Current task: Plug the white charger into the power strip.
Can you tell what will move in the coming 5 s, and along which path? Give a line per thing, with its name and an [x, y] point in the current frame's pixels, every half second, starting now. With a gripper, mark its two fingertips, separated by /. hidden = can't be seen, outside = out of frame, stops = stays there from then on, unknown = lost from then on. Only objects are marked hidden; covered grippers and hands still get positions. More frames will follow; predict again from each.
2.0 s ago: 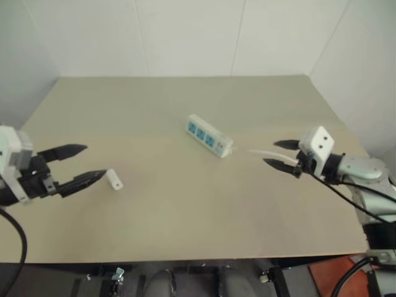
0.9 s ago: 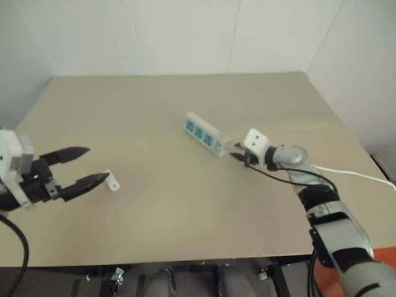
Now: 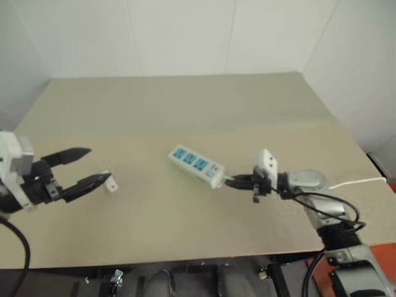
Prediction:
white power strip with blue sockets: [196, 166] [197, 168] [197, 168] [197, 168] [196, 168] [193, 169] [192, 172] [188, 181] [185, 191] [181, 194] [178, 194]
left gripper: [92, 150]/[111, 174] [98, 150]/[117, 174] [98, 152]/[117, 175] [98, 152]/[117, 175] [98, 152]/[117, 175] [96, 152]/[115, 175] [95, 152]/[114, 176] [93, 151]/[111, 177] [91, 150]/[107, 178] [85, 152]/[84, 185] [105, 154]/[82, 179]
right gripper: [229, 178]/[224, 182] [241, 170]/[235, 192] [220, 163]/[205, 178] [215, 164]/[199, 179] [214, 166]/[197, 181] [210, 167]/[194, 182] [210, 169]/[195, 185] [206, 174]/[196, 193] [202, 179]/[196, 202] [198, 181]/[195, 205] [196, 181]/[192, 205]

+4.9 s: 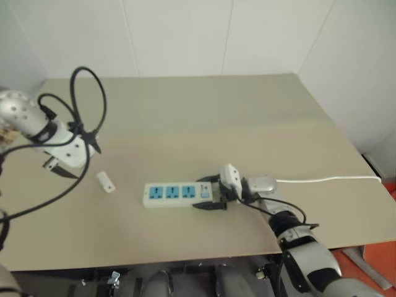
white charger: [109, 181] [109, 181] [109, 181] [109, 181] [109, 181] [117, 170] [151, 116] [172, 109] [188, 142] [194, 178] [192, 189]
left gripper: [101, 153]/[79, 178] [120, 157]/[95, 181] [121, 164]/[93, 186] [122, 173]/[92, 193] [119, 178]/[99, 194] [124, 165]/[109, 177] [154, 107]/[155, 122] [176, 96]/[183, 110] [191, 129]/[199, 141] [198, 168]/[203, 180] [197, 180]/[201, 193]

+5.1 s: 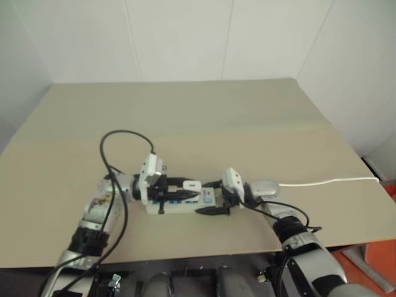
white charger: [192, 191] [192, 191] [193, 192] [194, 193] [194, 195] [191, 197] [189, 199] [188, 199] [186, 200] [187, 200] [191, 199]
left gripper: [197, 181]/[200, 194] [196, 182]/[200, 195] [198, 183]/[201, 195] [199, 184]/[202, 196] [197, 186]/[201, 199] [196, 188]/[199, 200] [194, 190]/[197, 202] [192, 191]/[196, 204] [189, 192]/[193, 205] [181, 192]/[186, 210] [163, 190]/[164, 215]

